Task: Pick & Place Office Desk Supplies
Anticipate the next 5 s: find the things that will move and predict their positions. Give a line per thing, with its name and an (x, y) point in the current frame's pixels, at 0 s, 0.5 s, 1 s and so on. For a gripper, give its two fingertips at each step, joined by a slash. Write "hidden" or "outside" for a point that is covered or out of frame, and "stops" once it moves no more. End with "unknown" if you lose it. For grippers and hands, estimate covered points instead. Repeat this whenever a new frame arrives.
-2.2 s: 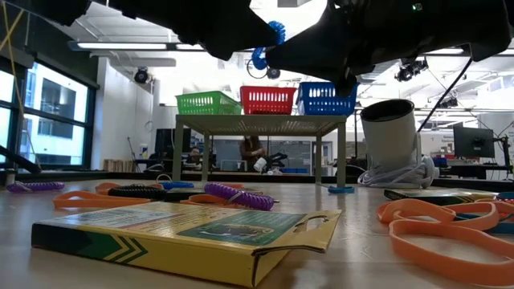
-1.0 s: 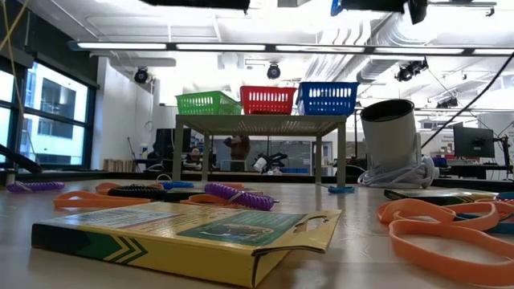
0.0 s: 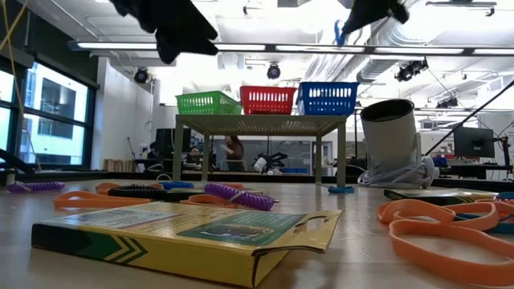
blue coil keychain: (339, 33) (318, 83) hidden hidden hidden hidden hidden hidden hidden hidden hidden
robot's left gripper: (220, 34)/(219, 18) (215, 34)/(211, 17) (213, 34)/(209, 17) (208, 38)/(202, 20) (198, 35)/(190, 15) (197, 37)/(189, 17) (196, 38)/(189, 18) (194, 43)/(186, 24) stops
robot's right gripper: (341, 35)/(341, 35) (321, 87)/(322, 87) (314, 85)/(319, 87) (331, 9)/(332, 13) outside/(446, 4) outside outside/(393, 8) outside outside outside outside

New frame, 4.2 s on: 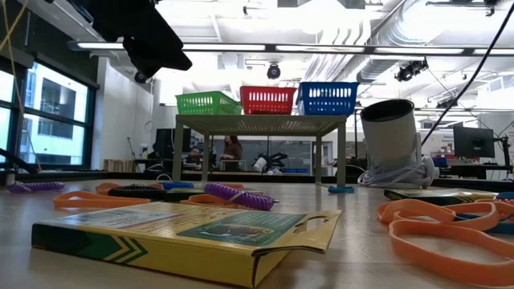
orange rubber band: hidden hidden hidden hidden hidden (448, 104) (364, 53) (323, 39) (300, 35) (289, 36) (278, 37)
robot's left gripper: (193, 43)/(186, 24) (194, 43)/(187, 24) (194, 42)/(186, 23) (194, 52)/(186, 33) (208, 79)/(202, 64) (242, 26)/(238, 2) (253, 25)/outside (257, 22)/outside (277, 19)/outside (289, 14)/outside (287, 5)/outside
robot's right gripper: outside outside outside outside outside (419, 67)/(419, 67) (348, 41)/(348, 41) (319, 34)/(319, 34) (279, 14)/(279, 14) (276, 21)/(276, 21) (276, 21)/(276, 21)

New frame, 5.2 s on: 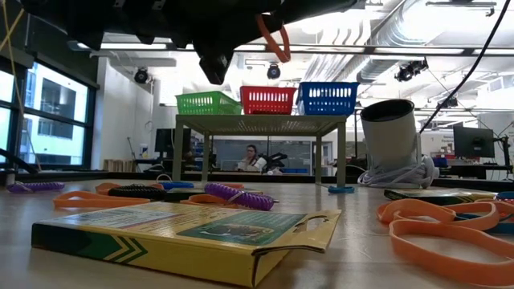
orange rubber band: (274, 38) (248, 33) (222, 28) (212, 22) (205, 43) hidden hidden hidden hidden hidden hidden
robot's left gripper: outside outside outside outside (223, 69)/(223, 69) (231, 87)/(231, 87) (226, 90)/(226, 90) (231, 84)/(231, 84) (229, 83)/(230, 83) (230, 83)/(231, 82) (233, 80)/(235, 79)
robot's right gripper: (276, 21)/(276, 21) (276, 12)/(276, 21) (355, 16)/(339, 44) (367, 36)/(346, 62) (364, 49)/(340, 75) (370, 69)/(346, 88) (370, 57)/(344, 82) stops

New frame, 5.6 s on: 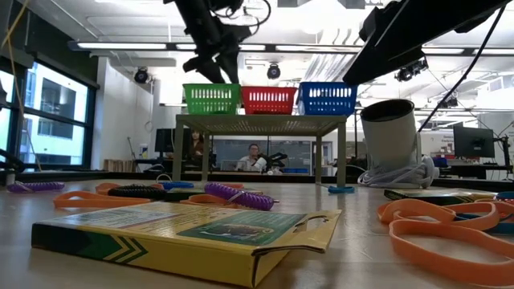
purple coil keychain: (36, 187) (36, 187) (36, 187) (36, 187) (36, 187) (36, 187) (36, 187) (36, 187) (49, 183) (107, 130) (188, 45)
robot's left gripper: (229, 77)/(239, 72) (225, 29)/(232, 21) (146, 47)/(137, 37) (119, 96)/(113, 92) (75, 135)/(83, 132) (44, 143)/(57, 145) (43, 159)/(52, 162) (11, 182)/(18, 186) (37, 179)/(37, 179) (104, 128)/(104, 128) (201, 24)/(202, 23)
robot's right gripper: (377, 56)/(347, 83) (378, 55)/(348, 83) (388, 43)/(352, 78) (384, 35)/(347, 72) (378, 38)/(344, 72) (377, 37)/(343, 71) (378, 37)/(344, 71) (381, 37)/(345, 72) (377, 36)/(343, 71) (370, 31)/(340, 69) (333, 39)/(317, 73)

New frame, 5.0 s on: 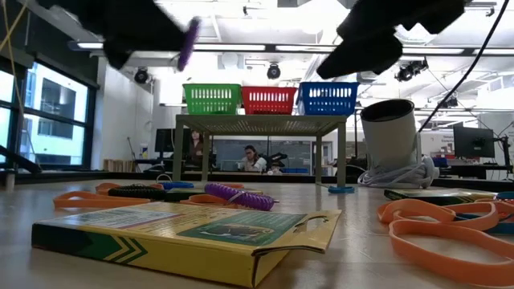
purple coil keychain: (188, 45) (226, 47) (248, 48) (248, 48) (256, 56) (279, 75) (298, 88) (307, 77) (316, 67) hidden hidden
robot's left gripper: (201, 24)/(202, 23) (252, 28)/(253, 27) (252, 24)/(252, 24) (252, 25)/(252, 24) (252, 24)/(252, 24) (256, 29)/(262, 21) (248, 15)/outside (234, 31)/(237, 1) (222, 46)/(219, 17) (207, 43)/(196, 7) (203, 41)/(190, 2)
robot's right gripper: (333, 39)/(317, 73) (272, 34)/(281, 54) (235, 31)/(247, 55) (233, 52)/(247, 68) (239, 60)/(241, 63) (241, 67)/(242, 68) (312, 84)/(313, 84) outside (321, 62)/(322, 62) (316, 91)/(319, 91) (307, 81)/(315, 86)

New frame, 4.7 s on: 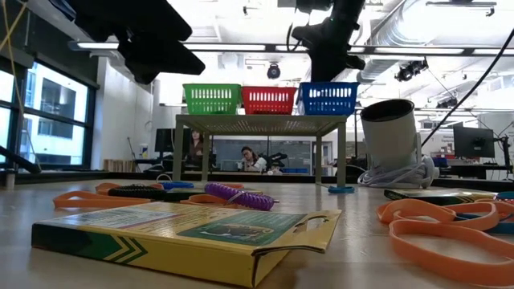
orange rubber band: (117, 189) (117, 189) (117, 189) (117, 189) (117, 189) (117, 189) (117, 189) (115, 189) (92, 169) (145, 76) (194, 21)
robot's left gripper: (207, 43)/(196, 7) (201, 41)/(187, 0) (176, 73)/(162, 49) (106, 114)/(88, 114) (119, 146)/(98, 146) (113, 166)/(94, 168) (113, 174)/(96, 177) (113, 175)/(113, 175) (106, 142)/(106, 142) (165, 39)/(165, 39) outside
robot's right gripper: (313, 88)/(317, 90) (302, 53)/(309, 60) outside outside/(378, 4) (378, 11)/(382, 21) (371, 5)/(376, 16) stops

